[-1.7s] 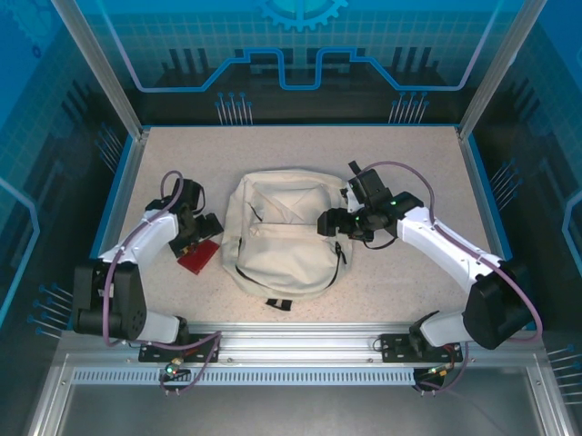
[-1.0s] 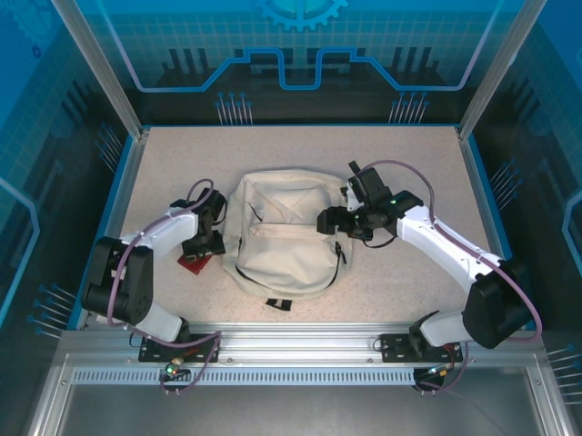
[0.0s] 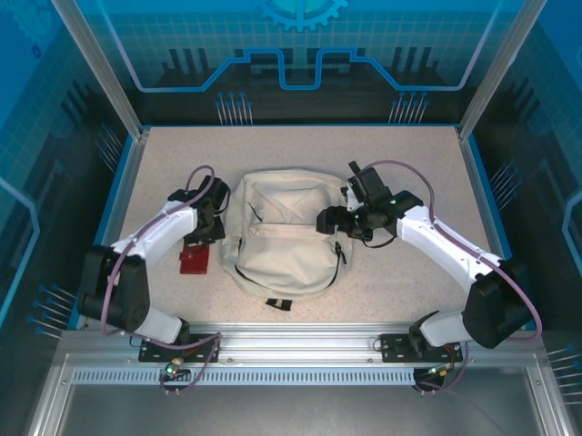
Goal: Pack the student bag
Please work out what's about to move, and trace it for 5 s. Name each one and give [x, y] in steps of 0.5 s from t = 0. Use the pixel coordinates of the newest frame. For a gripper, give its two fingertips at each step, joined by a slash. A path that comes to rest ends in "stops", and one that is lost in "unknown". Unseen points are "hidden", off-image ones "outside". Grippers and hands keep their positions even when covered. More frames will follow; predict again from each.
red wallet: [195, 258] [195, 258] [195, 258] [202, 245] [244, 228] [275, 220] [280, 223] [295, 231] [313, 240] [329, 245] [338, 233]
beige backpack: [287, 233] [287, 233] [287, 233] [287, 233] [287, 233] [287, 233] [287, 233] [289, 234] [292, 234] [295, 234] [299, 234]
robot's left gripper: [204, 241]/[205, 240] [201, 250]/[216, 249] [200, 253]/[209, 253] [199, 241]/[200, 241] [243, 216]/[244, 216] [274, 211]/[275, 211] [277, 211]/[278, 210] [262, 210]/[281, 201] [251, 225]/[276, 218] [274, 239]/[295, 229] [274, 227]/[295, 219]
robot's right gripper: [320, 228]/[345, 233] [312, 227]/[341, 232] [312, 227]/[340, 232] [311, 227]/[340, 232] [297, 229]/[323, 232] [278, 235]/[296, 226] [281, 225]/[288, 222] [323, 217]/[325, 217] [328, 238]/[331, 239] [341, 245]/[343, 246] [351, 230]/[353, 231]

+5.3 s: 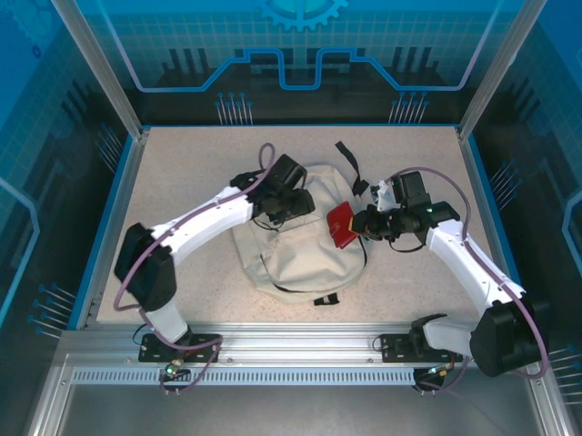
red wallet: [343, 225] [343, 229] [341, 235] [333, 236] [319, 238] [312, 233] [312, 226] [310, 227] [309, 229] [306, 230] hidden
robot's left gripper: [289, 215]/[307, 209] [290, 221]/[308, 216] [296, 217]/[298, 216] [293, 208]/[294, 208] [297, 209]/[298, 209] stops
robot's right gripper: [351, 228]/[353, 228] [351, 232]/[353, 233] [350, 239]/[352, 240] [342, 238]/[343, 239] [324, 237]/[325, 239] [323, 235]/[324, 237] [314, 220]/[316, 222] [317, 217]/[326, 227] [315, 232]/[318, 234] [308, 222]/[309, 222] [313, 223]/[314, 224]

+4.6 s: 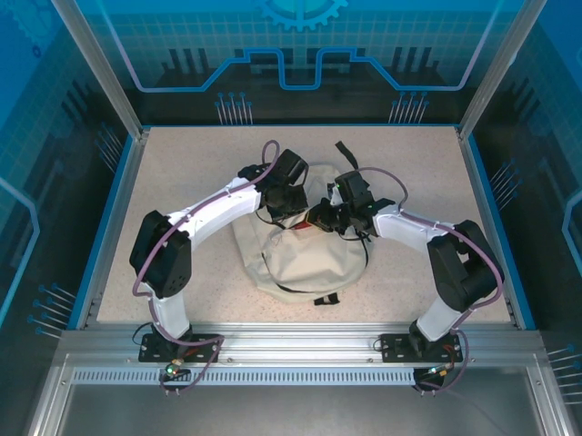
robot's left gripper: [298, 212]/[298, 211] [298, 213]/[299, 212] [294, 211]/[298, 210] [235, 211]/[255, 197] [187, 239]/[212, 217] [185, 241]/[210, 218] [193, 240]/[217, 218] [234, 240]/[249, 224] [266, 240]/[275, 230] [270, 234]/[271, 234] [262, 233]/[262, 232]
robot's right gripper: [308, 220]/[309, 221] [314, 225]/[315, 226] [310, 218]/[312, 219] [295, 233]/[313, 228] [268, 229]/[282, 219] [278, 231]/[285, 222] [282, 225]/[282, 225] [289, 221]/[289, 221] [289, 221]/[289, 221] [293, 221]/[293, 221] [326, 208]/[326, 208]

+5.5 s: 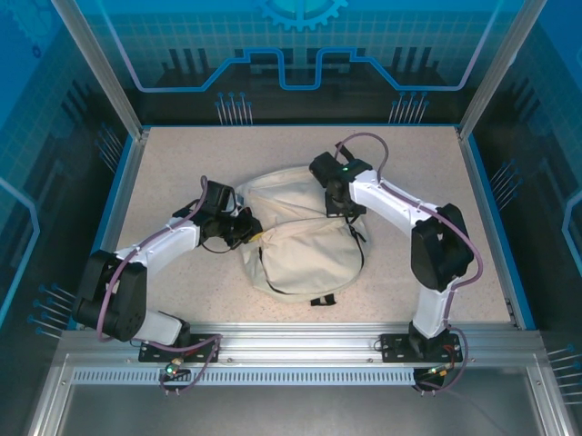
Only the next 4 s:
beige backpack: [303, 234] [298, 233] [298, 233] [298, 223] [298, 217] stops
robot's left gripper: [261, 232]/[261, 232] [255, 233]/[256, 233] [255, 233]/[256, 232] [262, 212]/[263, 211] [226, 191]/[250, 177] [166, 213]/[197, 200] [156, 226]/[188, 214] [177, 209]/[208, 205] [183, 205]/[213, 202]
robot's right gripper: [349, 211]/[349, 211] [328, 205]/[328, 205] [346, 210]/[346, 210] [338, 208]/[338, 208] [337, 185]/[367, 188] [400, 190]/[435, 197] [394, 208]/[427, 210] [382, 204]/[413, 203] [380, 203]/[412, 201]

